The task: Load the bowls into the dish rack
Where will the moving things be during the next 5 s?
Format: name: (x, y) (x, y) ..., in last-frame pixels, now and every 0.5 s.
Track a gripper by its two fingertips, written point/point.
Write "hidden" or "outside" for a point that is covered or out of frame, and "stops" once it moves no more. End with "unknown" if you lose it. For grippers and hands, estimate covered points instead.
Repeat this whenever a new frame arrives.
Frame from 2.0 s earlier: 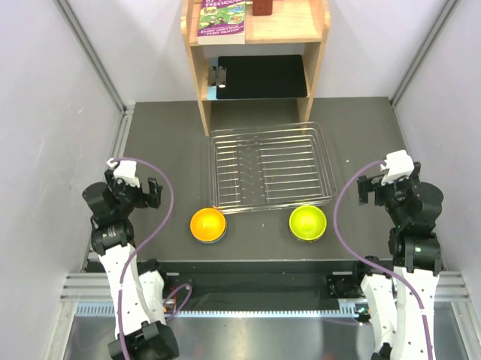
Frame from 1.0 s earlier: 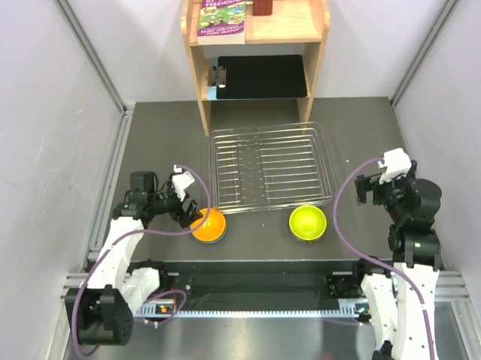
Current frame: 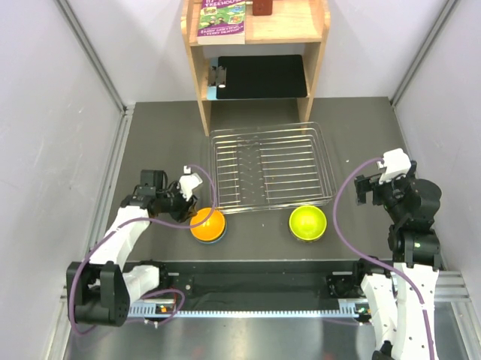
orange bowl: (207, 224) (209, 225) (209, 228) (207, 227) (212, 205) (226, 188) (245, 179) (251, 176) stops
robot's left gripper: (191, 205)/(197, 213) (191, 212)/(197, 222) (199, 219)/(200, 221) (199, 214)/(199, 214) (201, 188)/(201, 188) (226, 166)/(226, 166) (243, 162)/(243, 162) (245, 158)/(245, 158) (245, 158)/(245, 158) (245, 156)/(245, 156) (245, 152)/(250, 166)
robot's right gripper: (357, 179)/(389, 170) (357, 179)/(389, 170) (356, 180)/(388, 171) (355, 179)/(387, 170) (335, 161)/(359, 146) (286, 162)/(292, 156) (259, 173)/(262, 168) (256, 178)/(258, 175) (255, 175)/(254, 174) stops

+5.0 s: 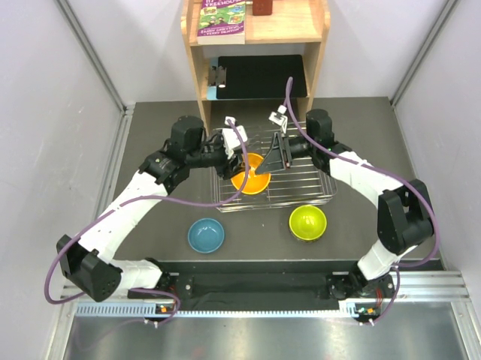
orange bowl: (251, 173) (253, 171) (265, 159) (282, 145) (277, 145) hidden hidden hidden (254, 146) (251, 147) (250, 146)
robot's left gripper: (245, 152)/(250, 167) (238, 144)/(249, 172) (211, 141)/(227, 166) (184, 157)/(202, 177) (175, 175)/(193, 191) (171, 185)/(190, 200) stops
robot's right gripper: (255, 172)/(254, 171) (256, 171)/(260, 170) (262, 160)/(272, 155) (276, 147)/(290, 140) (269, 149)/(282, 137) (268, 143)/(278, 128) (262, 147)/(268, 131) (255, 148)/(259, 132) (251, 151)/(253, 135) (250, 154)/(250, 138) (250, 154)/(249, 130)

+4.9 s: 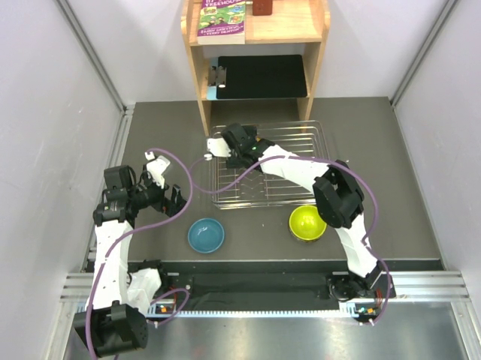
blue bowl: (206, 236) (206, 236) (206, 236) (206, 236) (206, 236) (204, 237) (201, 239) (199, 207) (215, 186) (228, 176) (232, 172)
robot's left gripper: (170, 187)/(188, 201) (170, 187)/(188, 201) (175, 202)/(188, 218) (183, 214)/(193, 231) (192, 223)/(198, 233) (196, 228)/(198, 231) (197, 230)/(197, 231) (194, 192)/(195, 193) (209, 172)/(210, 173) (222, 157)/(222, 158) (227, 156)/(227, 157)
robot's right gripper: (250, 154)/(249, 131) (249, 157)/(250, 132) (249, 155)/(255, 127) (266, 164)/(276, 135) (286, 169)/(299, 142) (294, 171)/(310, 145) (294, 171)/(311, 146) (280, 165)/(299, 142) (255, 169)/(263, 156) (251, 169)/(254, 163) (245, 173)/(248, 169)

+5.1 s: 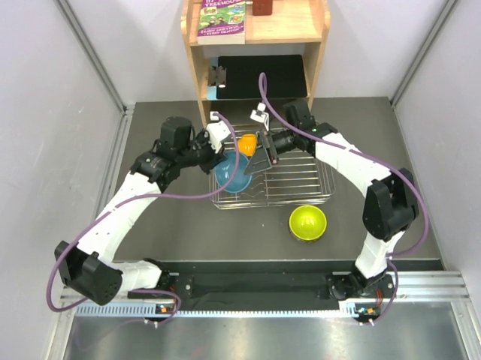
blue bowl: (233, 172) (234, 170) (234, 170) (234, 170) (234, 170) (234, 170) (234, 170) (236, 167) (247, 157) (255, 150) (258, 156)
robot's left gripper: (227, 156)/(227, 157) (226, 152)/(227, 153) (226, 152)/(227, 153) (227, 153)/(227, 154) (226, 153)/(227, 154) (228, 153)/(234, 163) (224, 148)/(237, 169) (211, 142)/(228, 165) (177, 142)/(198, 159) (161, 161)/(183, 173) (155, 169)/(179, 177)
robot's right gripper: (243, 174)/(245, 171) (240, 177)/(241, 175) (239, 176)/(240, 174) (238, 175)/(238, 173) (238, 174)/(239, 173) (237, 175)/(238, 174) (237, 173)/(238, 172) (240, 170)/(244, 168) (249, 167)/(255, 163) (263, 150)/(270, 142) (261, 164)/(266, 153)

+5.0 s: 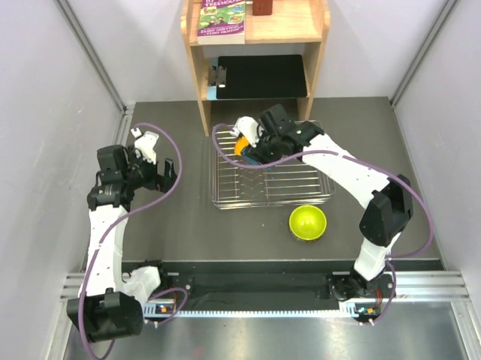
blue bowl: (258, 156) hidden hidden hidden hidden hidden hidden hidden (251, 174) stops
robot's left gripper: (155, 168)/(179, 177) (155, 172)/(178, 180) (153, 172)/(177, 179) (150, 172)/(174, 179) (149, 173)/(173, 179) (149, 175)/(173, 181) (149, 176)/(173, 181) (151, 175)/(174, 182) (160, 170)/(181, 184) (195, 183)/(209, 203) (202, 189)/(215, 210)
robot's right gripper: (261, 164)/(266, 153) (259, 163)/(264, 151) (262, 168)/(265, 156) (260, 171)/(263, 159) (256, 174)/(258, 162) (254, 179)/(254, 167) (254, 179)/(254, 158) (252, 171)/(254, 147) (284, 155)/(297, 132) (336, 210)/(344, 182) (343, 219)/(350, 193)

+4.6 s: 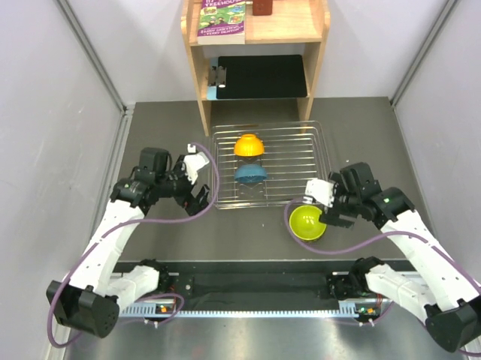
blue bowl: (251, 174) (251, 174) (251, 174) (249, 171) (247, 167) stops
lime green bowl: (307, 223) (307, 223) (307, 223) (307, 223) (307, 223) (307, 223) (307, 223) (307, 223) (304, 222) (296, 218) (281, 217)
robot's left gripper: (196, 184)/(210, 205) (203, 190)/(216, 211) (202, 189)/(216, 209) (202, 186)/(217, 205) (199, 182)/(214, 201) (199, 180)/(215, 199) (202, 173)/(217, 195) (192, 182)/(208, 205) (188, 188)/(204, 211) (185, 189)/(202, 212) (184, 193)/(200, 216)
robot's right gripper: (339, 217)/(345, 189) (341, 216)/(349, 191) (332, 200)/(343, 177) (330, 194)/(341, 172) (326, 191)/(339, 168) (324, 191)/(337, 169) (333, 186)/(348, 161) (343, 222)/(349, 195) (329, 236)/(332, 210) (313, 235)/(314, 209) (300, 235)/(300, 209)

